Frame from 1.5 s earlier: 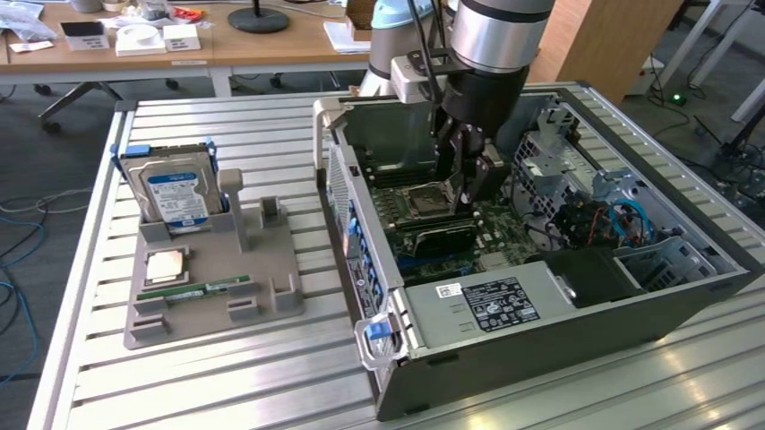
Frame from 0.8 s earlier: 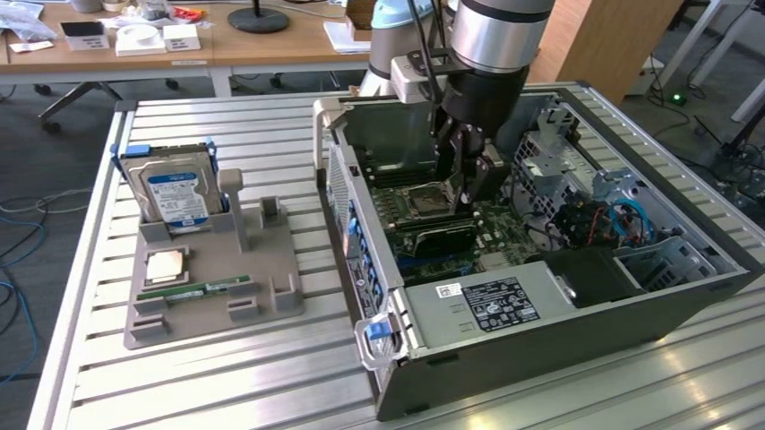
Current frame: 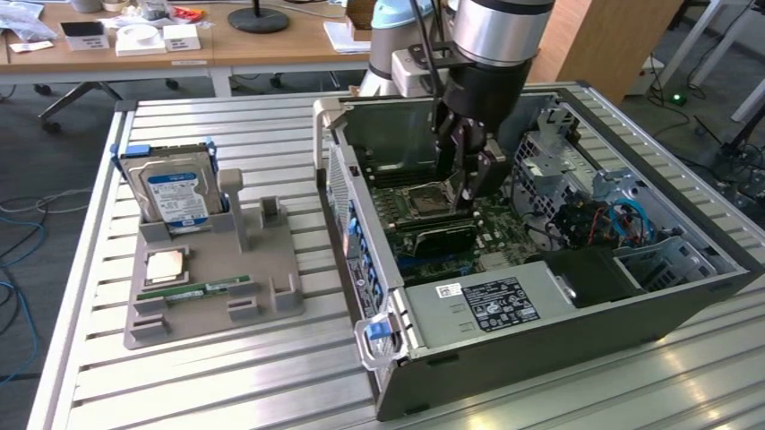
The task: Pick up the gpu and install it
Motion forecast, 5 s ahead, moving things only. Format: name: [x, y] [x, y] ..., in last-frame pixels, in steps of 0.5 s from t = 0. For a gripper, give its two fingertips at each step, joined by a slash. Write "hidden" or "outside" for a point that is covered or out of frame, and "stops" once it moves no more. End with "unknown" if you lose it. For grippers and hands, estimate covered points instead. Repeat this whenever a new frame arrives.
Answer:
gripper: [443, 173]/[460, 206] [443, 171]/[461, 204] [444, 170]/[461, 204] [444, 170]/[461, 204] [444, 170]/[461, 203] [446, 178]/[457, 199] [449, 184]/[453, 193] stops

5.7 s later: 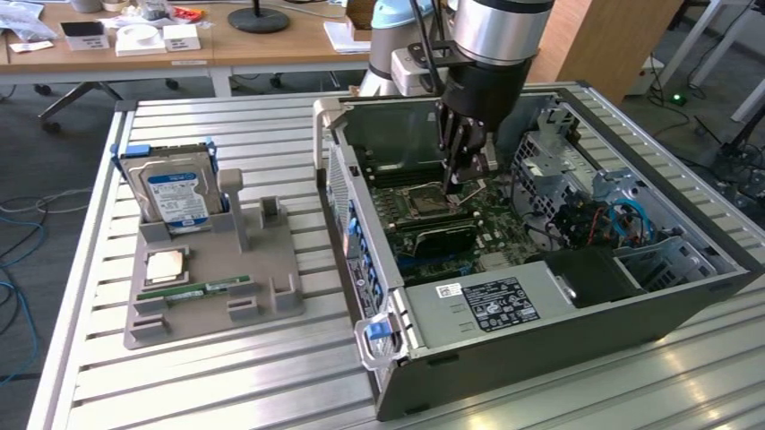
gripper: [450, 191]/[450, 191] [449, 192]/[449, 193] [447, 195]/[448, 196] [446, 198]/[446, 199] [446, 199]/[446, 199] [446, 199]/[446, 199] [446, 199]/[446, 199] [445, 198]/[445, 198] [444, 197]/[444, 197] [443, 201]/[443, 201] [442, 205]/[442, 206]

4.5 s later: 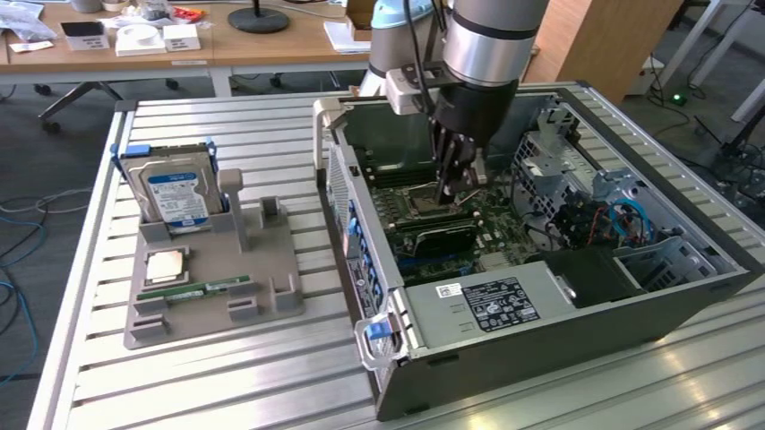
gripper: [443, 201]/[443, 201] [442, 205]/[442, 206] [440, 209]/[441, 210] [439, 213]/[439, 213] [439, 215]/[439, 215] [439, 215]/[439, 215] [439, 216]/[440, 216] stops

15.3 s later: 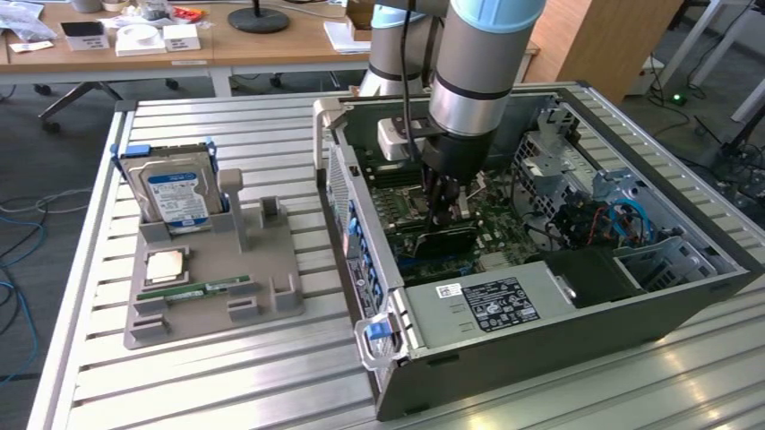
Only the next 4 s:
gripper: [432, 228]/[433, 229] [433, 227]/[433, 227] [434, 223]/[434, 224] [436, 220]/[436, 221] [437, 218]/[437, 218] [437, 218]/[437, 218] [439, 212]/[439, 213] [441, 205]/[441, 205] [443, 199]/[443, 199]

